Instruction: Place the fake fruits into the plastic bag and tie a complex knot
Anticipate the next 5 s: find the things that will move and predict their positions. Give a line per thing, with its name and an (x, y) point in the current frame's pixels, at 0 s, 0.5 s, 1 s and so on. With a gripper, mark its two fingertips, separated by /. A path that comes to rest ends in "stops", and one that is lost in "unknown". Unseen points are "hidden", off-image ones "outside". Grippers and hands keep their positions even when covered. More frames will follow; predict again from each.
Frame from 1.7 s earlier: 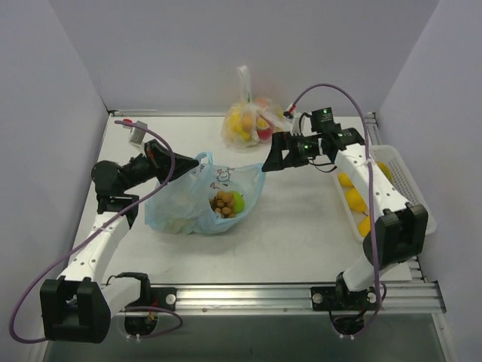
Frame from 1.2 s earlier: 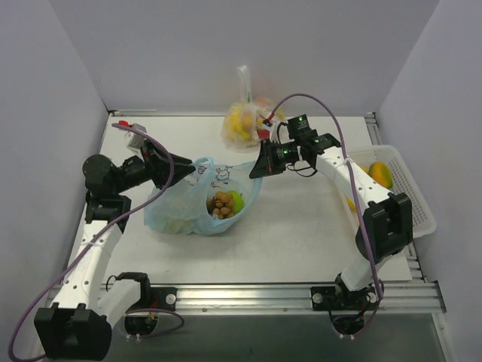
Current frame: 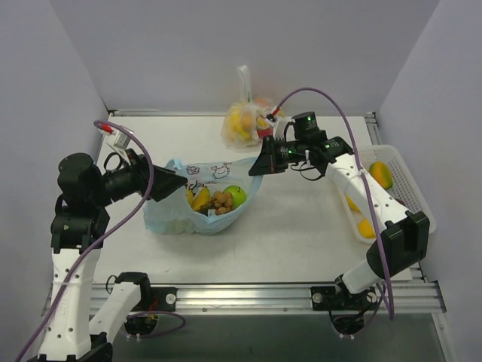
light blue plastic bag of fruit: (202, 199) (224, 181) (237, 181) (237, 196) (233, 189) (231, 190) (230, 192) (229, 192) (229, 194) (229, 197) (232, 202)
robot's left gripper: (176, 172)/(187, 177) (185, 150)/(185, 150) (176, 146)/(176, 146) (168, 140)/(168, 140) (168, 160)/(168, 160) (145, 128)/(170, 152) (209, 169)/(215, 204) (245, 184)/(240, 213) (249, 167)/(246, 195) (256, 171)/(252, 199) (250, 203)/(249, 205)
robot's right gripper: (249, 174)/(250, 173) (264, 154)/(266, 154) (295, 144)/(297, 143) (306, 139)/(308, 137) (305, 170)/(307, 169) (296, 171)/(297, 170) (297, 177)/(298, 175) (297, 188)/(299, 186) (298, 210)/(299, 207) (299, 222)/(299, 219) (302, 226)/(302, 222)

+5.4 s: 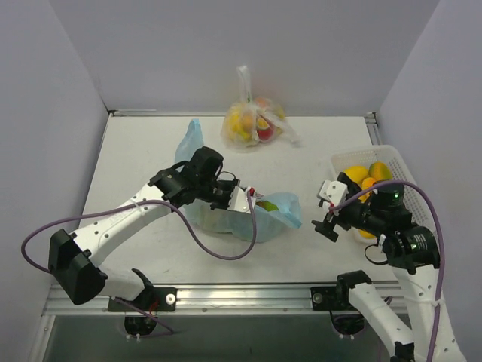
light blue plastic bag of fruit: (233, 202) (236, 209) (238, 211) (237, 211) (235, 211) (234, 214) (237, 214) stops
robot's left gripper: (243, 202)/(243, 202) (244, 208)/(244, 208) (244, 209)/(244, 209) (244, 210)/(244, 210) (235, 212)/(235, 212) (235, 218)/(235, 218) (239, 214)/(239, 214) (240, 217)/(240, 217) (242, 223)/(242, 223) (234, 210)/(238, 224) (240, 215)/(240, 215)
robot's right gripper: (312, 221)/(327, 188) (294, 222)/(301, 188) (287, 243)/(283, 208) (273, 226)/(276, 195) (268, 194)/(269, 193) (270, 221)/(277, 193) (256, 205)/(260, 193) (255, 189)/(256, 189) (261, 200)/(263, 200) (261, 193)/(263, 192) (262, 193)/(263, 192)

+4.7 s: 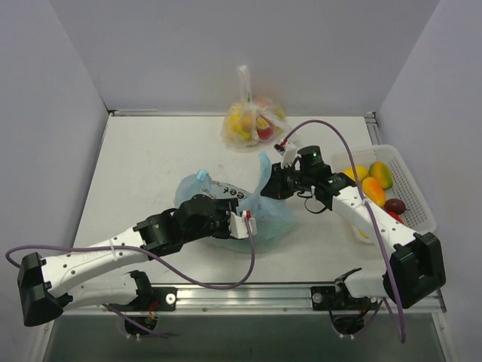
light blue plastic bag of fruit: (240, 213) (241, 216) (242, 216) (242, 216) (242, 216) (243, 217) (243, 222) stops
robot's left gripper: (237, 203)/(239, 221) (242, 227)/(242, 227) (236, 202)/(238, 233) (170, 190)/(188, 219) (174, 207)/(188, 232) (189, 176)/(198, 203) (221, 208)/(221, 208) (229, 201)/(229, 201) (232, 196)/(232, 196) (242, 202)/(242, 202) (244, 203)/(244, 203)
robot's right gripper: (261, 193)/(263, 192) (261, 196)/(262, 195) (262, 193)/(264, 193) (265, 196)/(267, 195) (265, 198)/(267, 197) (266, 202)/(267, 201) (261, 205)/(262, 204) (249, 206)/(251, 204) (241, 213)/(248, 200) (236, 212)/(246, 199) (240, 213)/(251, 197)

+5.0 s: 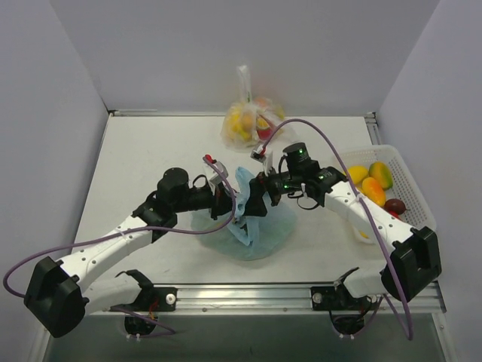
robot's left gripper: (244, 203)/(244, 203) (243, 205)/(243, 205) (249, 206)/(249, 206) (253, 199)/(253, 199) (257, 205)/(257, 205) (265, 206)/(265, 206) (259, 198)/(259, 198) (266, 204)/(266, 204) (259, 201)/(262, 205) (224, 160)/(235, 176) (250, 169)/(253, 176)
robot's right gripper: (242, 212)/(253, 196) (270, 214)/(281, 198) (268, 210)/(276, 199) (262, 206)/(263, 204) (260, 204)/(261, 203) (257, 208)/(259, 206) (260, 230)/(263, 210) (255, 221)/(260, 206) (258, 213)/(258, 211) (259, 215)/(260, 213) (260, 219)/(260, 216)

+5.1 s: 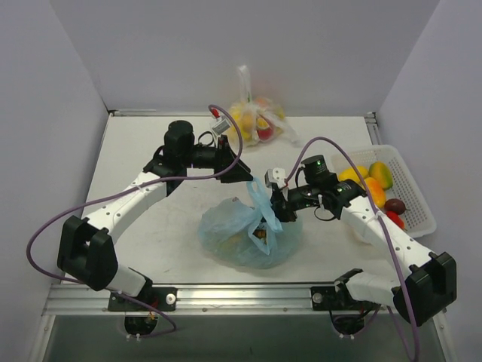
light blue plastic bag of fruit: (251, 230) (251, 230) (251, 230) (253, 226) (253, 235) (257, 237) (257, 238) (257, 237) (258, 237) (254, 237) (239, 225)
robot's left gripper: (251, 170)/(253, 177) (252, 176)/(254, 183) (255, 184)/(255, 184) (246, 185)/(246, 185) (260, 232)/(260, 232) (260, 216)/(260, 216) (254, 210)/(254, 210) (255, 217)/(255, 217) (257, 219)/(257, 219) (263, 219)/(263, 219) (249, 202)/(249, 202)
robot's right gripper: (261, 219)/(260, 217) (262, 221)/(261, 219) (263, 221)/(263, 219) (261, 209)/(261, 208) (257, 214)/(258, 214) (261, 212)/(262, 212) (259, 214)/(262, 217) (290, 197)/(292, 196) (270, 217)/(271, 217) (256, 223)/(260, 222) (232, 203)/(235, 202)

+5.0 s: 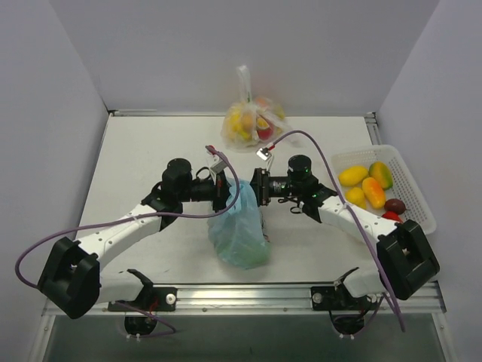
light blue plastic bag of fruit: (239, 225) (237, 239) (247, 236) (248, 239) (248, 221) (246, 216) (246, 223) stops
robot's left gripper: (249, 202)/(249, 202) (252, 223)/(252, 223) (253, 222)/(253, 222) (257, 233)/(257, 233) (256, 194)/(256, 194) (253, 205)/(253, 205) (253, 215)/(253, 215) (254, 221)/(254, 221) (264, 216)/(264, 216) (261, 210)/(261, 210) (258, 211)/(258, 211)
robot's right gripper: (232, 203)/(235, 202) (234, 221)/(244, 213) (265, 228)/(273, 217) (252, 240)/(258, 233) (240, 209)/(249, 204) (243, 219)/(254, 211) (258, 219)/(267, 206) (250, 231)/(259, 213) (244, 225)/(255, 209) (275, 206)/(280, 199) (269, 202)/(271, 201)

